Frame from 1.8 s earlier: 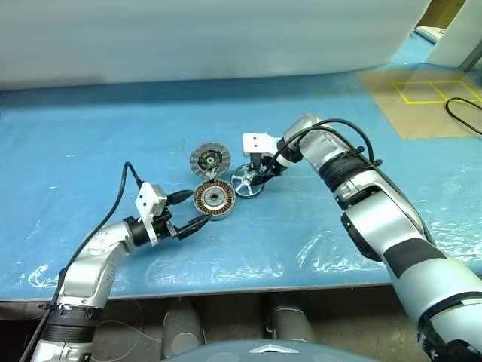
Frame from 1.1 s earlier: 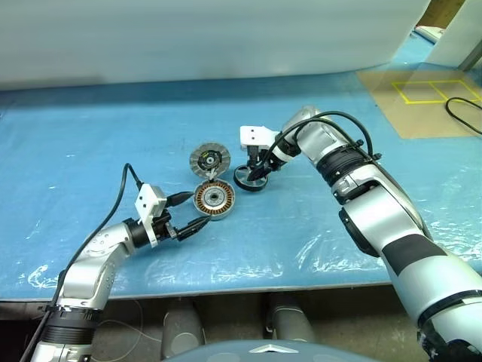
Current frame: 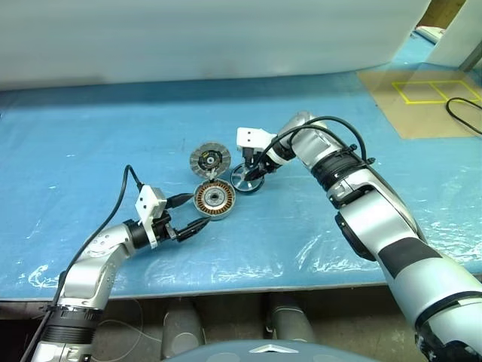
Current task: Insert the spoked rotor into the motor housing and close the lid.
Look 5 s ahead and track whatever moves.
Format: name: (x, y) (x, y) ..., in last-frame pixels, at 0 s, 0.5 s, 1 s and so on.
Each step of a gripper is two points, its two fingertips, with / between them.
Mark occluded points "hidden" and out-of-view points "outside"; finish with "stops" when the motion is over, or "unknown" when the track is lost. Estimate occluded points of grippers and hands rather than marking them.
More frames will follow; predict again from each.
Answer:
spoked metal rotor: (247, 179) (249, 179) (250, 178) (250, 177) (249, 175) (242, 175) (224, 175) (221, 184) (220, 187) (218, 191) (204, 201)
right gripper: (248, 169)/(244, 179) (249, 173)/(245, 183) (251, 173)/(248, 183) (252, 171)/(249, 181) (250, 169)/(249, 179) (242, 165)/(245, 178) (228, 166)/(227, 180) (226, 175)/(224, 189) (227, 176)/(223, 193) (228, 177)/(222, 198) (230, 172)/(221, 197)

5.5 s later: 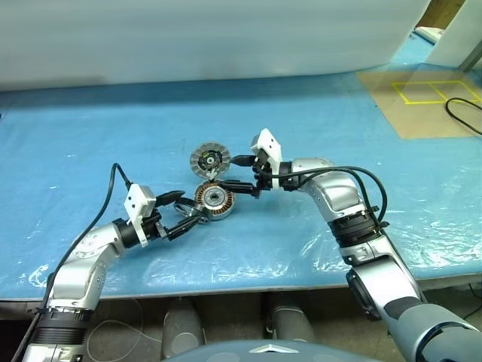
spoked metal rotor: (193, 210) (192, 205) (191, 201) (191, 200) (191, 200) (191, 199) (191, 199) (193, 198) stops
left gripper: (185, 192)/(203, 215) (178, 187)/(197, 209) (170, 182)/(189, 203) (168, 184)/(187, 204) (171, 187)/(188, 211) (175, 185)/(188, 209) (180, 186)/(191, 210) (185, 187)/(195, 212) (186, 189)/(195, 212) (183, 189)/(191, 208) (181, 189)/(188, 203)
right gripper: (229, 160)/(217, 183) (231, 154)/(218, 177) (232, 152)/(220, 175) (235, 151)/(223, 174) (239, 152)/(227, 174) (241, 152)/(229, 175) (243, 153)/(231, 175) (244, 155)/(232, 176) (246, 156)/(233, 178) (246, 158)/(233, 180) (246, 159)/(234, 182)

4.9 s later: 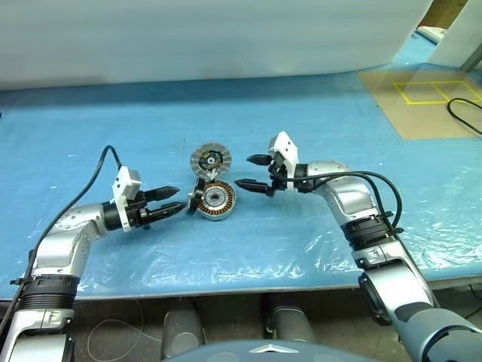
spoked metal rotor: (196, 196) (196, 196) (196, 195) (197, 195) (191, 189) (203, 184) (210, 182) (213, 187) (214, 189) (218, 186) (220, 186)
motor housing with copper coils: (215, 199) (215, 199) (215, 199) (218, 199) (218, 199) (224, 197) stops
left gripper: (180, 189)/(188, 204) (186, 188)/(191, 198) (192, 189)/(194, 200) (194, 190)/(197, 200) (187, 184)/(191, 195) (199, 179)/(203, 190) (205, 177)/(209, 188) (208, 181)/(212, 192) (209, 183)/(213, 193) (212, 179)/(215, 191) (215, 179)/(218, 189)
right gripper: (246, 159)/(233, 182) (246, 160)/(234, 183) (247, 161)/(235, 183) (247, 161)/(235, 183) (246, 163)/(234, 187) (253, 173)/(243, 198) stops

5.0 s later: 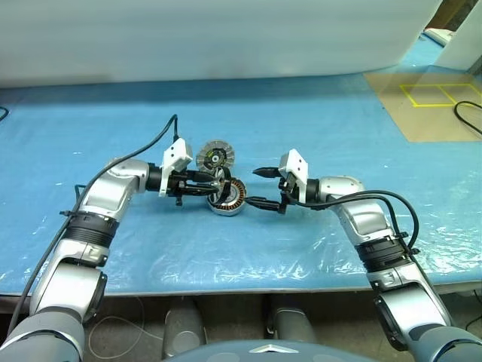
round silver motor lid: (215, 158) (202, 161) (207, 159) (212, 158) (211, 158) (209, 158) (206, 159) (207, 159) (211, 158) stops

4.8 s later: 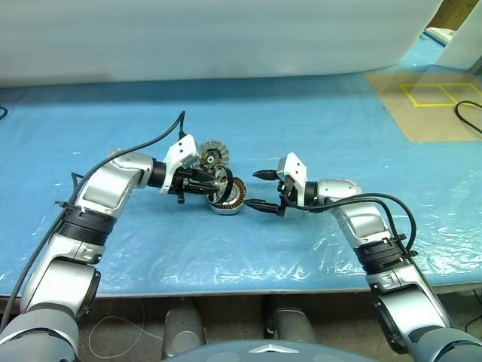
spoked metal rotor: (221, 186) (224, 190) (227, 192) (227, 193) (227, 193) (227, 192) (228, 196) (229, 198) stops
round silver motor lid: (210, 158) (213, 158) (216, 157) (216, 156) (216, 157) (215, 157) (215, 160) (215, 162) (216, 162) (217, 162) (226, 170)
left gripper: (217, 179)/(219, 189) (218, 170)/(225, 185) (223, 168)/(230, 180) (236, 177)/(237, 180) (232, 178)/(234, 181) (229, 179)/(230, 182) (229, 180)/(230, 183) (219, 172)/(220, 175) (212, 158)/(214, 161) (205, 145)/(207, 148) (227, 157)/(229, 160)
right gripper: (252, 174)/(243, 201) (252, 174)/(243, 201) (251, 174)/(242, 200) (250, 173)/(241, 199) (252, 174)/(242, 200) (253, 174)/(244, 201) (252, 173)/(241, 200) (251, 173)/(241, 200) (251, 174)/(241, 202) (251, 175)/(242, 204) (263, 176)/(254, 203)

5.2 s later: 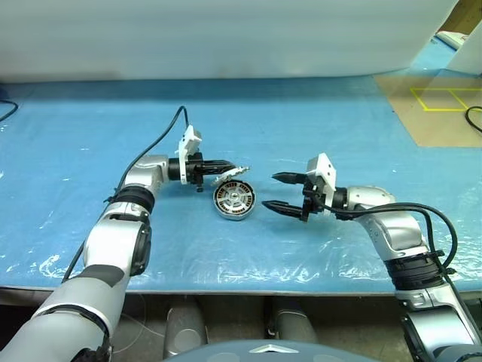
motor housing with copper coils: (234, 200) (235, 200) (232, 200) (228, 200) (223, 199) (221, 200) (221, 199) (222, 199) (224, 199) (225, 200) (230, 195)
round silver motor lid: (231, 174) (239, 195) (235, 194) (230, 194) (225, 194) (221, 196) (221, 196) (222, 195) (224, 195) (225, 197) (230, 191)
left gripper: (234, 164)/(236, 167) (242, 189)/(242, 192) (229, 187)/(229, 190) (209, 188)/(210, 191) (195, 195)/(196, 198) (192, 196)/(194, 199) (193, 196)/(194, 199) (197, 194)/(199, 197) (209, 192)/(211, 195) (206, 198)/(208, 201) (208, 189)/(209, 192)
right gripper: (271, 176)/(261, 202) (272, 170)/(261, 195) (251, 173)/(241, 198) (235, 177)/(226, 202) (226, 178)/(219, 201) (221, 181)/(213, 202) (221, 182)/(212, 204) (222, 181)/(213, 204) (224, 181)/(215, 203) (225, 182)/(216, 204) (230, 177)/(220, 197)

